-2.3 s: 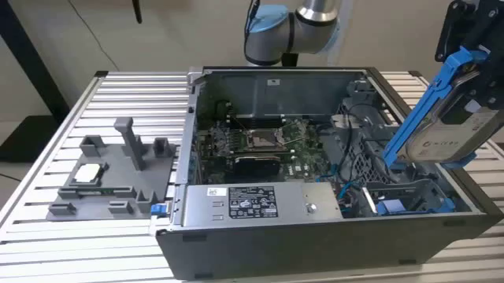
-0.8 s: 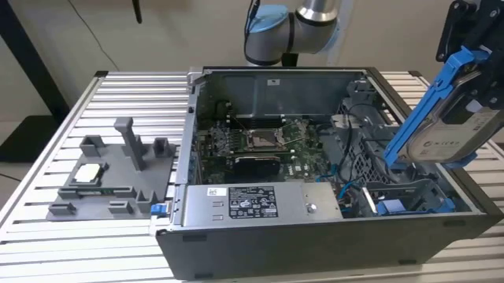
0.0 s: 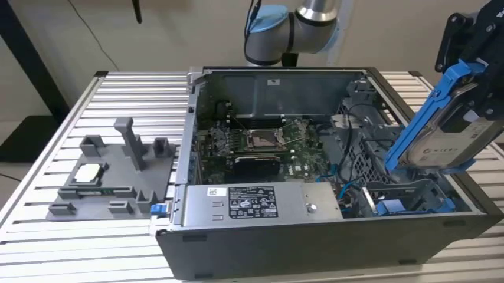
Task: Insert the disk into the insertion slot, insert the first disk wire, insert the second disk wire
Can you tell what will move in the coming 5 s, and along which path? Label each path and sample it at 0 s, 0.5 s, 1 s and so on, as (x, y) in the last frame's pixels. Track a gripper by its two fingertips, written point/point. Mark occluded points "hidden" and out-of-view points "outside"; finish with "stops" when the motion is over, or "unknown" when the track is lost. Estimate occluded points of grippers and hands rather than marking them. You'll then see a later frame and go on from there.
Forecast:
hard disk in blue caddy: (450, 124) (447, 129) (443, 135) (439, 140) (436, 143) (434, 147) (432, 149) (429, 153) (427, 157) (424, 161) (421, 165)
gripper: (437, 116)/(448, 129) (433, 122)/(444, 135) (429, 127)/(440, 140) (426, 132)/(436, 145) (423, 136)/(433, 150) (421, 138)/(431, 152) (420, 140)/(430, 153) (417, 144)/(427, 157) (414, 148)/(424, 161) (411, 151)/(420, 165) (407, 156)/(416, 169)

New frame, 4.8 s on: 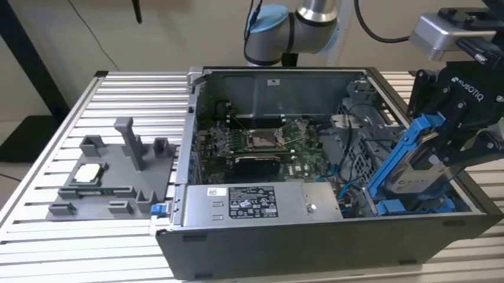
hard disk in blue caddy: (422, 163) (419, 167) (412, 178) (401, 194) (390, 214) stops
gripper: (409, 154)/(418, 167) (405, 158)/(414, 172) (402, 162)/(411, 176) (401, 160)/(412, 178) (403, 155)/(415, 174) (403, 149)/(414, 167) (400, 140)/(410, 157) (400, 137)/(410, 154) (397, 140)/(406, 157) (393, 139)/(402, 156) (393, 140)/(401, 155)

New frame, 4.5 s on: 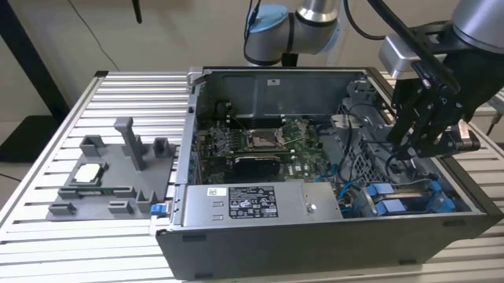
black disk power cable: (383, 143) (383, 143) (383, 144) (383, 144) (383, 145) (386, 145) (389, 146) (392, 147) stops
gripper: (393, 139)/(402, 156) (393, 140)/(401, 155) (395, 143)/(399, 152) (395, 145)/(398, 150) (396, 146)/(398, 151) (404, 151)/(407, 156) (411, 154)/(414, 159) (418, 157)/(421, 162) (419, 159)/(423, 164) stops

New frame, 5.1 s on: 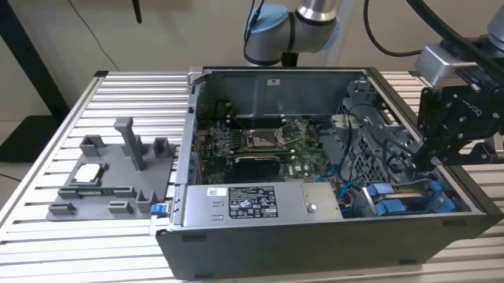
gripper: (419, 162)/(423, 167) (420, 166)/(423, 171) (418, 170)/(421, 175) (415, 174)/(419, 179) (413, 177)/(416, 182) (412, 178)/(415, 183) (414, 178)/(417, 183) (415, 179)/(418, 184) (413, 182)/(416, 187) (414, 172)/(423, 185) (419, 166)/(428, 179)

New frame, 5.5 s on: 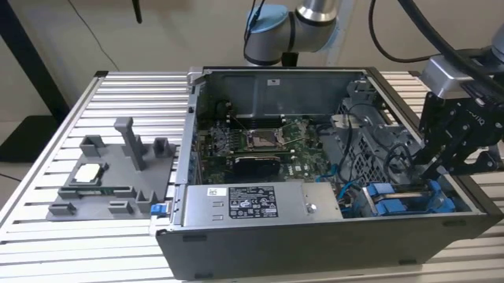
gripper: (421, 163)/(429, 176) (422, 161)/(431, 174) (425, 157)/(434, 170) (429, 152)/(439, 165) (436, 150)/(446, 163) stops

